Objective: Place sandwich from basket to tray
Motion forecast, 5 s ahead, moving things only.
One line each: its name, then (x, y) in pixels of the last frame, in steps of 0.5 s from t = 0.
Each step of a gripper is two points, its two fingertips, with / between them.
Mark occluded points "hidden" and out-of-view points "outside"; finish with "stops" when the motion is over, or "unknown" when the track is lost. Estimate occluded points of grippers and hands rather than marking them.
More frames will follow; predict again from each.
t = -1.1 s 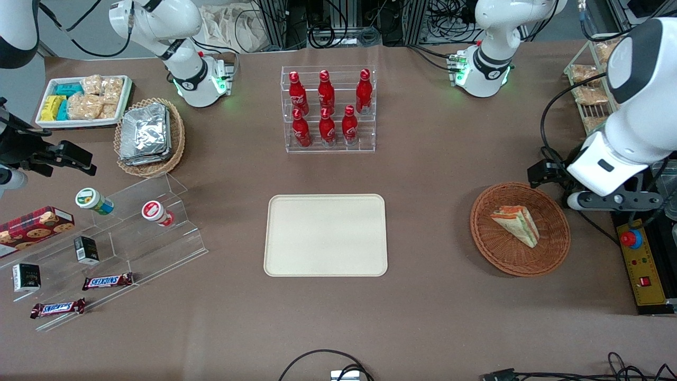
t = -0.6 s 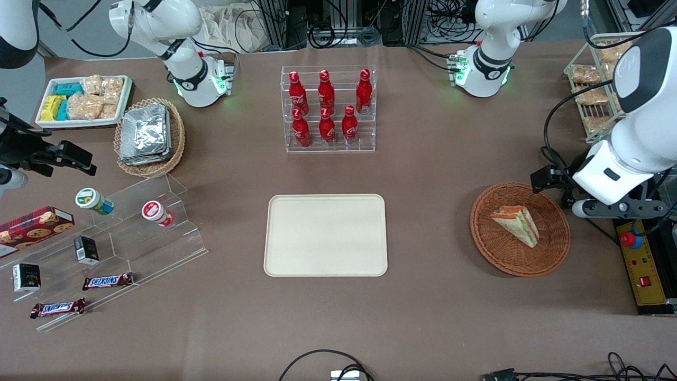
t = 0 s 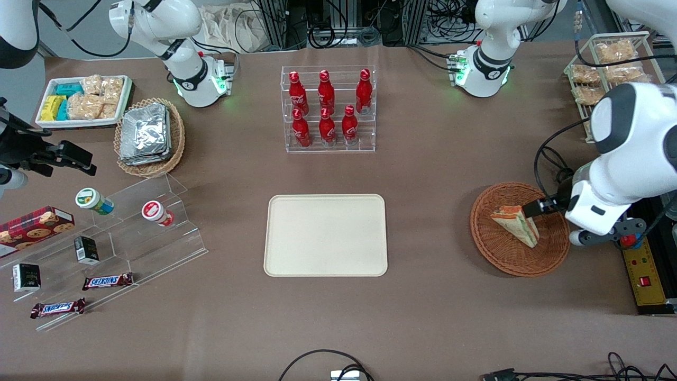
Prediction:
wrapped triangular sandwich: (516, 224) (516, 224) (516, 224) (516, 224) (521, 226) (530, 229) (502, 240) (413, 237) (377, 234) (368, 234) (367, 234)
gripper: (526, 215)/(561, 205) (519, 228)/(540, 207) (519, 227)/(534, 205) (513, 228)/(527, 206) (515, 231)/(521, 219) (533, 232)/(537, 226) (501, 237)/(505, 233) (402, 224)/(407, 223) (374, 225)/(379, 225) (361, 227)/(372, 227) (382, 225)/(414, 221)

